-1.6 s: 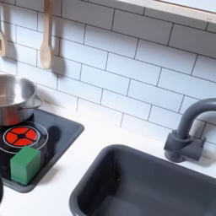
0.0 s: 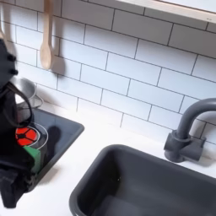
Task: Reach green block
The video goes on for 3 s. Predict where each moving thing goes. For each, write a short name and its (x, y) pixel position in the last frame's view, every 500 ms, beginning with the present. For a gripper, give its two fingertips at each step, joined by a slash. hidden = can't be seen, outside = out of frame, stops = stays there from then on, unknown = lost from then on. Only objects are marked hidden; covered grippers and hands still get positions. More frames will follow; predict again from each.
black robot gripper: (10, 207)/(0, 189) (25, 191)/(2, 174) (40, 175)/(4, 159) (39, 166)/(3, 151) (33, 165)/(0, 150) (33, 169)/(0, 153) (35, 171)/(0, 156)

